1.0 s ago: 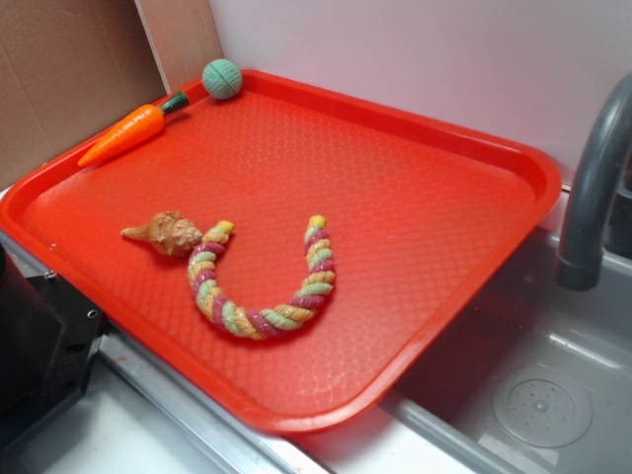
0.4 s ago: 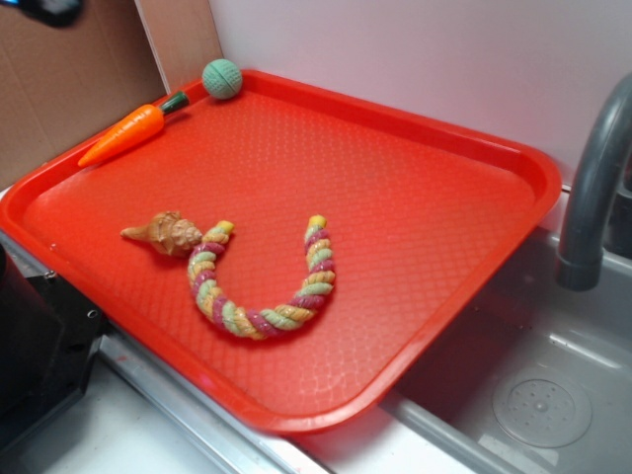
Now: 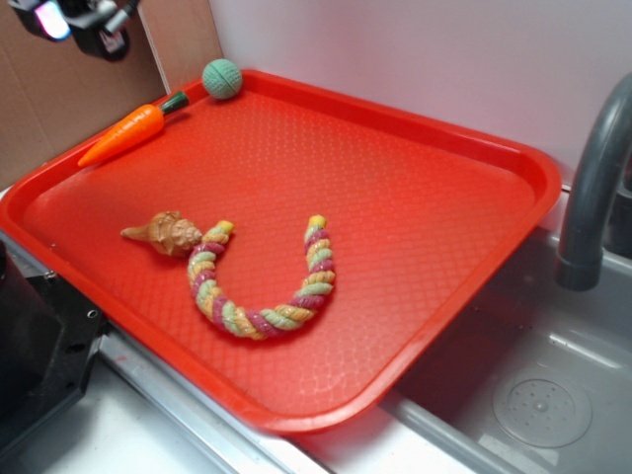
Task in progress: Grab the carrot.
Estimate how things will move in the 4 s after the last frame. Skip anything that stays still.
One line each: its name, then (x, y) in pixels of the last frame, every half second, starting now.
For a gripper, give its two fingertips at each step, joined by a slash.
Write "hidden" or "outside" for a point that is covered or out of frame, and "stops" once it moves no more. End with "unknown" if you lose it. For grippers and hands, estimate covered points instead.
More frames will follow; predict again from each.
orange toy carrot: (131, 130) (132, 131) (133, 132) (136, 132) (143, 131) (138, 139) (113, 170) stops
robot's right gripper: (67, 44)/(115, 61) (76, 55)/(124, 73) (111, 118)/(153, 141) (128, 133)/(167, 153) (138, 143)/(170, 149) (136, 148)/(163, 148) (104, 148)/(132, 151) (102, 149)/(149, 157) (116, 177)/(156, 186)

